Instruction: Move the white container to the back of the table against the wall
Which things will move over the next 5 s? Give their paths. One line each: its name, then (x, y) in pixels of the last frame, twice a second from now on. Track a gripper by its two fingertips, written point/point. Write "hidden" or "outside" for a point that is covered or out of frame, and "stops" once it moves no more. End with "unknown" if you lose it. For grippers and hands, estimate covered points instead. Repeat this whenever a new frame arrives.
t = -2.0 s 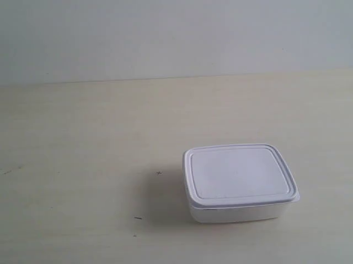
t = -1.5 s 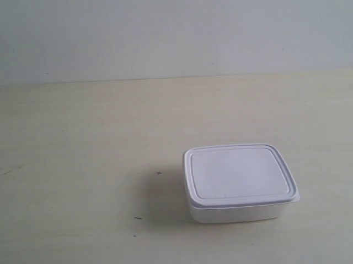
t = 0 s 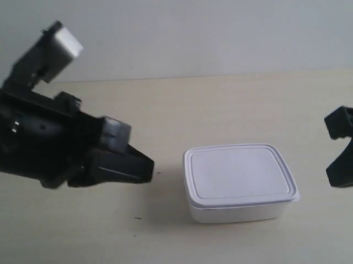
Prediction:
white lidded container: (240, 183) (240, 183) (240, 183) (240, 183) (240, 180) (237, 170) (234, 154) (231, 139) (227, 131) (223, 124) (222, 120)
robot's left gripper: (150, 169)/(151, 169) (200, 233)/(200, 234) (203, 227)/(203, 227) (209, 230)/(209, 230) (208, 218)/(208, 218) (201, 202)/(202, 202) (195, 176)/(195, 176) (206, 162)/(206, 162) (199, 148)/(200, 148) (191, 139)/(192, 139) (208, 140)/(208, 140)
robot's right gripper: (331, 175)/(332, 175) (319, 225)/(319, 225) (301, 225)/(301, 225) (292, 223)/(293, 223) (286, 209)/(286, 209) (283, 206)/(283, 206) (270, 182)/(270, 183) (264, 165)/(265, 165) (254, 146)/(254, 146) (246, 143)/(246, 143) (241, 140)/(242, 140)

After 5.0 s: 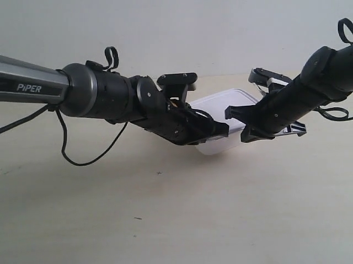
white lidded container: (222, 120) (222, 116) (220, 110) (218, 105) (216, 97) (213, 95) (213, 92) (213, 88) (212, 87) (207, 82) (203, 79)
robot's left gripper: (208, 140)/(208, 140) (221, 150)/(221, 150) (217, 136)/(217, 136) (208, 126)/(208, 126) (208, 117)/(209, 117) (197, 108)/(198, 108) (197, 103)/(197, 103) (197, 99)/(197, 100) (196, 101)/(196, 101) (191, 103)/(191, 103) (191, 102)/(191, 102)
robot's right gripper: (241, 140)/(242, 140) (236, 136)/(236, 136) (237, 133)/(237, 133) (237, 119)/(237, 119) (233, 114)/(233, 114) (234, 111)/(234, 111) (236, 105)/(236, 105) (231, 95)/(231, 95) (225, 98)/(225, 98) (212, 93)/(213, 93) (211, 91)/(211, 91)

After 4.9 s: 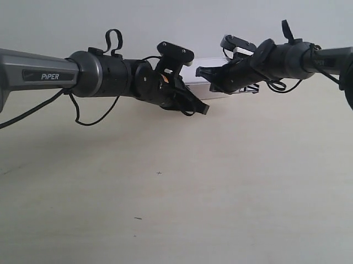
robot's left gripper: (191, 102)/(191, 102) (191, 102)/(191, 102) (191, 102)/(191, 102) (191, 102)/(191, 102) (197, 96)/(197, 96) (187, 86)/(187, 86) (59, 37)/(60, 37) outside outside outside outside
robot's right gripper: (212, 90)/(212, 90) (207, 92)/(207, 92) (207, 91)/(207, 91) (209, 87)/(209, 87) (218, 85)/(218, 85) (247, 64)/(247, 64) (333, 25)/(333, 25) outside outside outside (347, 101)/(347, 101)

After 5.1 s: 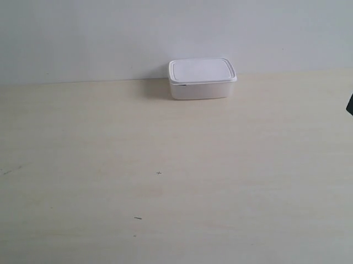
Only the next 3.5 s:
robot's right gripper: (350, 104)/(350, 104) outside outside outside outside outside stops

